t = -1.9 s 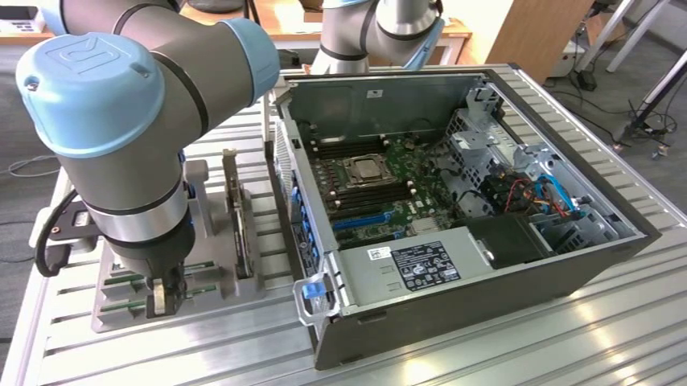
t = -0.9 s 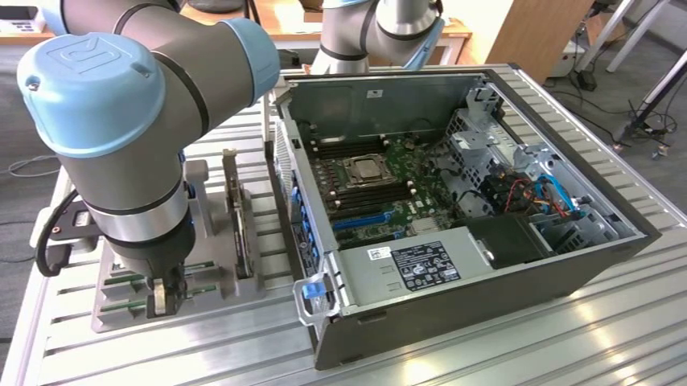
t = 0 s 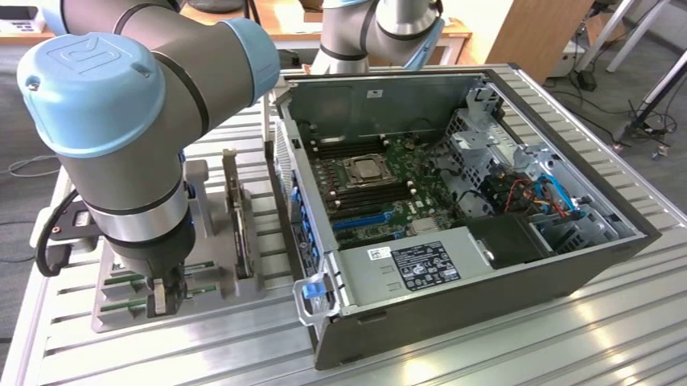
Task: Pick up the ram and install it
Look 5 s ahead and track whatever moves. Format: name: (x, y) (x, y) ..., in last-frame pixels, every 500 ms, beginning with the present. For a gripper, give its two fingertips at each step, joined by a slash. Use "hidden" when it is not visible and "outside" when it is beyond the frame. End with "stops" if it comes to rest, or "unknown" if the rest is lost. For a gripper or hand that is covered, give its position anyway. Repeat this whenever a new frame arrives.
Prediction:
green RAM stick: (159, 300) (159, 300) (159, 300) (158, 299) (157, 297) (156, 295) (155, 292) (152, 288) (150, 285) (148, 282) (146, 280)
gripper: (178, 296)/(178, 297) (178, 296)/(178, 297) (178, 296)/(178, 297) (177, 295)/(177, 296) (176, 293)/(176, 294) (175, 290)/(175, 292) (174, 288)/(174, 289) (172, 284)/(172, 285) (170, 280)/(169, 281) stops

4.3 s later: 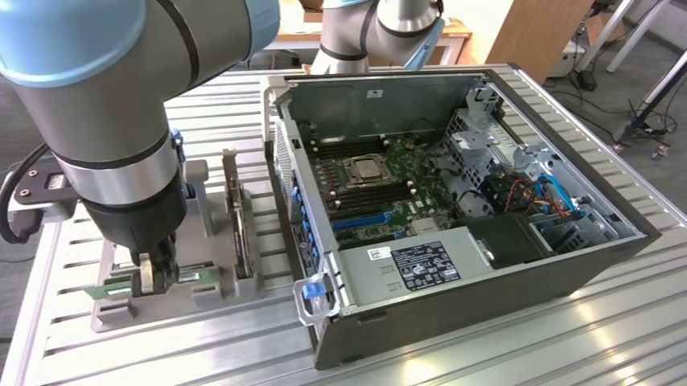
green RAM stick: (148, 283) (147, 281) (145, 278) (144, 276) (140, 271) (137, 266) (134, 261) (130, 256) (126, 249) (121, 242) (117, 234)
gripper: (169, 278)/(169, 280) (168, 276)/(168, 278) (166, 274)/(166, 275) (165, 270)/(165, 272) (163, 266)/(163, 268) (161, 262)/(161, 263) (158, 257)/(158, 258) (155, 250)/(155, 251) (151, 242)/(151, 244) (147, 234)/(147, 236) (143, 226)/(143, 227)

